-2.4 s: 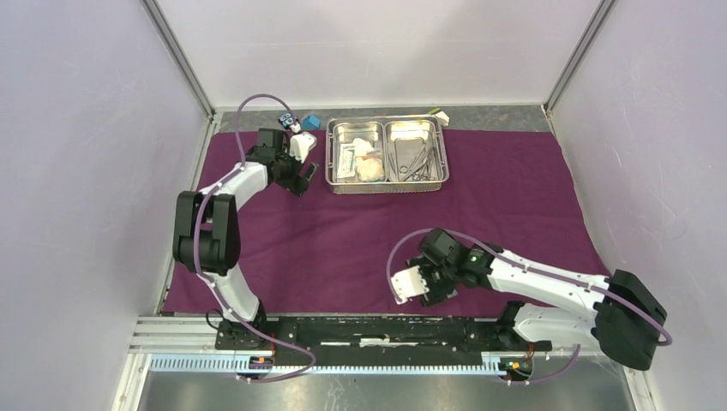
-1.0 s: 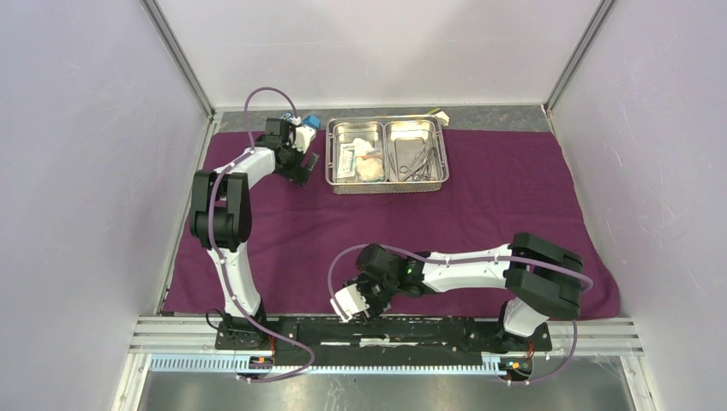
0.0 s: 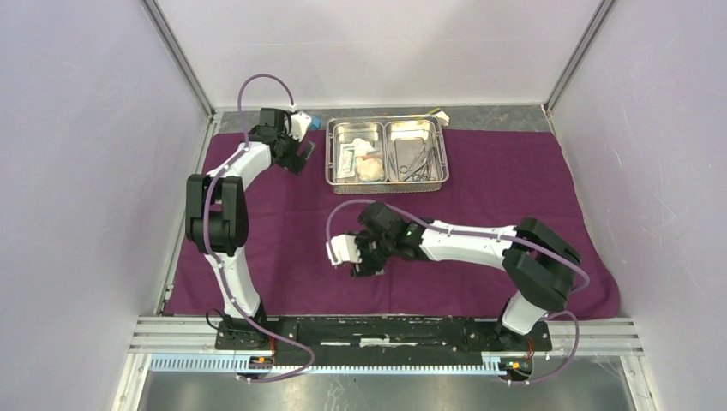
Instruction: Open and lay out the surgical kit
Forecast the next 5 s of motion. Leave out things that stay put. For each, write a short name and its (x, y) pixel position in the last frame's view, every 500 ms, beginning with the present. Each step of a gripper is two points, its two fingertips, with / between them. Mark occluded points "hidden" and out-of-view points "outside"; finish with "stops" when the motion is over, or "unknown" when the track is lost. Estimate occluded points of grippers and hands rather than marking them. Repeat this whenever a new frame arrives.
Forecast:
robot's left gripper: (275, 153)/(299, 167) (240, 178)/(266, 189) (234, 212)/(259, 228) (229, 230)/(252, 249) (224, 230)/(246, 249) (225, 221)/(249, 239) (232, 185)/(257, 193) (234, 192)/(256, 199) (227, 191)/(247, 197) (225, 191)/(246, 198) (218, 183)/(243, 187)
robot's right gripper: (359, 271)/(354, 250) (402, 269)/(401, 247) (437, 273)/(436, 251) (441, 274)/(438, 252) (471, 238)/(479, 218) (488, 224)/(499, 207) (486, 220)/(498, 203) (486, 219)/(499, 203) (487, 223)/(499, 206) (487, 221)/(499, 205) (486, 213)/(499, 197)

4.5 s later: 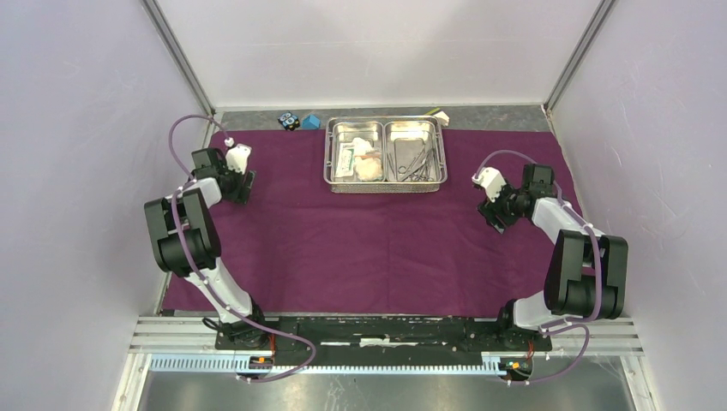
robot's left gripper: (225, 191)/(246, 198) (218, 187)/(243, 191) (236, 157)/(259, 161) (227, 155)/(251, 159) (211, 154)/(235, 158) (200, 153)/(226, 158) (201, 160)/(229, 165) (220, 207)/(249, 215) (219, 208)/(248, 218) (233, 181)/(260, 189) (250, 179)/(275, 183)
robot's right gripper: (487, 222)/(499, 205) (486, 213)/(499, 197) (485, 213)/(498, 197) (488, 212)/(501, 197) (491, 213)/(505, 197) (491, 213)/(505, 198) (496, 217)/(511, 200) (511, 255)/(523, 235) (526, 271)/(535, 251) (507, 205)/(523, 186) (439, 142)/(457, 131)

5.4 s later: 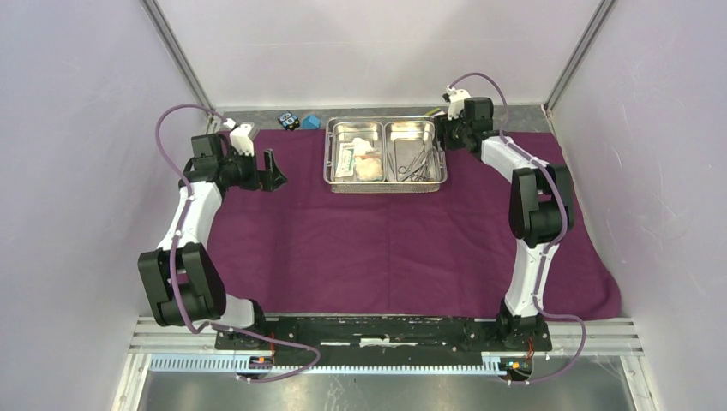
two-compartment steel tray: (386, 153) (387, 154) (388, 155) (405, 162) (433, 164) (441, 162) stops
clear bag with cream contents: (369, 168) (370, 169) (371, 170) (387, 176) (413, 177) (422, 173) stops
white packet with green print: (346, 161) (347, 162) (348, 163) (364, 169) (389, 170) (398, 167) stops
white gauze: (362, 149) (363, 150) (364, 151) (379, 157) (406, 160) (415, 158) (413, 156) (413, 156) (412, 156) hidden hidden
robot's left gripper: (262, 176)/(286, 179) (264, 174)/(288, 177) (264, 174)/(288, 177) (264, 174)/(288, 178) (266, 174)/(290, 178) (269, 175)/(294, 179) (273, 174)/(297, 179) (270, 168)/(296, 173) (292, 145)/(318, 154) (369, 121)/(389, 136) (409, 157)/(425, 169)
robot's right gripper: (434, 142)/(450, 138) (435, 144)/(445, 142) (436, 148)/(442, 147) (454, 156)/(458, 156) (490, 156)/(494, 157) (492, 154)/(495, 154) (489, 153)/(492, 153) (484, 138)/(500, 140) (479, 129)/(500, 125) (462, 151)/(480, 141) (475, 166)/(493, 156)

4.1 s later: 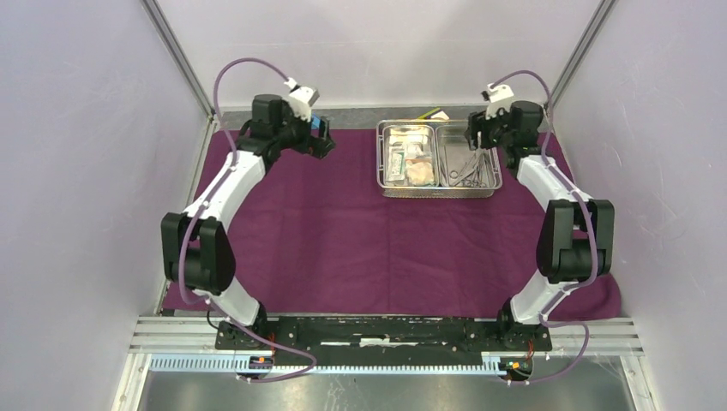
clear bag with cream contents: (420, 171) (420, 171) (420, 171) (420, 171) (420, 157) (353, 164) (287, 202) (236, 242) stops
robot's left gripper: (310, 134)/(335, 144) (388, 134)/(407, 148) (409, 162)/(424, 173) (414, 174)/(420, 179) (416, 169)/(416, 169) (369, 158)/(369, 158) (246, 224)/(246, 224) (232, 246)/(232, 246) (229, 250)/(229, 250) (228, 247)/(231, 252) (216, 206)/(237, 225)
robot's right gripper: (466, 133)/(486, 126) (464, 161)/(482, 151) (477, 167)/(496, 158) (478, 170)/(496, 161) (477, 171)/(495, 162) (477, 171)/(494, 162) (475, 173)/(493, 164) (475, 174)/(492, 166) (474, 175)/(492, 167) (474, 176)/(492, 168) (466, 176)/(483, 166)

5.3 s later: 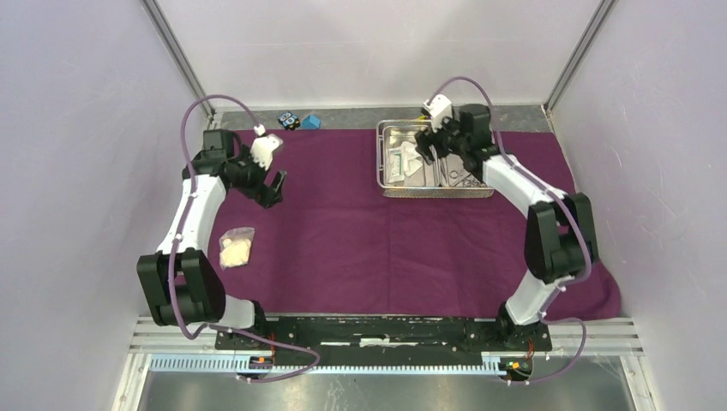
white packet with green print: (395, 165) (395, 165) (395, 165) (395, 165) (395, 165) (395, 165) (396, 164) (397, 164) (407, 152) (410, 159) (410, 160)
robot's left gripper: (258, 182)/(280, 198) (286, 174)/(309, 185) (292, 177)/(314, 188) (293, 178)/(315, 189) (293, 178)/(315, 189) (293, 178)/(315, 189) (293, 178)/(315, 189) (294, 178)/(316, 190) (300, 173)/(321, 184) stops
robot's right gripper: (417, 149)/(435, 132) (395, 151)/(412, 140) (395, 159)/(407, 153) (394, 160)/(408, 152) (391, 159)/(402, 150) (392, 165)/(403, 158) (395, 162)/(398, 160) (397, 156)/(397, 156) (410, 142)/(410, 142) (408, 153)/(415, 150) (403, 140)/(412, 134)

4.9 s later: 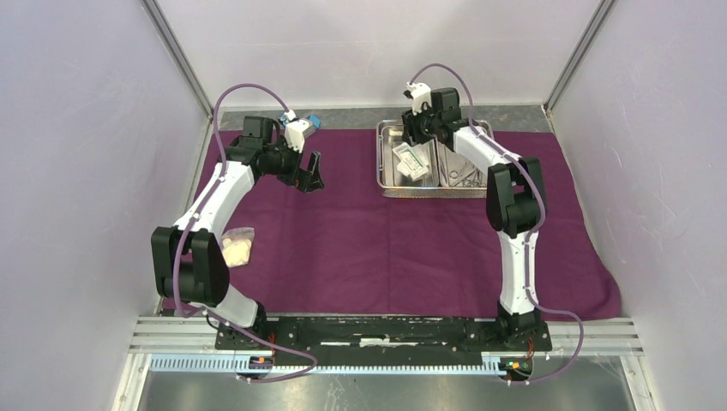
white packet with green print: (410, 160) (410, 162) (406, 161) (400, 153) (402, 150) (393, 135) (386, 133) (383, 141) (376, 155) (327, 200) (292, 233)
robot's left gripper: (302, 173)/(323, 185) (302, 173)/(323, 185) (302, 174)/(324, 186) (305, 173)/(326, 184) (321, 161)/(340, 169) (354, 130)/(366, 140) (373, 122)/(380, 136) (382, 132)/(384, 137) (380, 146)/(380, 146) (323, 197)/(323, 197) (286, 235)/(286, 235)
robot's right gripper: (403, 138)/(413, 133) (402, 148)/(411, 143) (406, 146)/(407, 146) (406, 135)/(406, 135) (407, 128)/(407, 128) (404, 106)/(404, 106) (394, 118)/(394, 118) (392, 121)/(392, 121) (394, 127)/(397, 123) (406, 133)/(420, 119) (409, 157)/(422, 144)

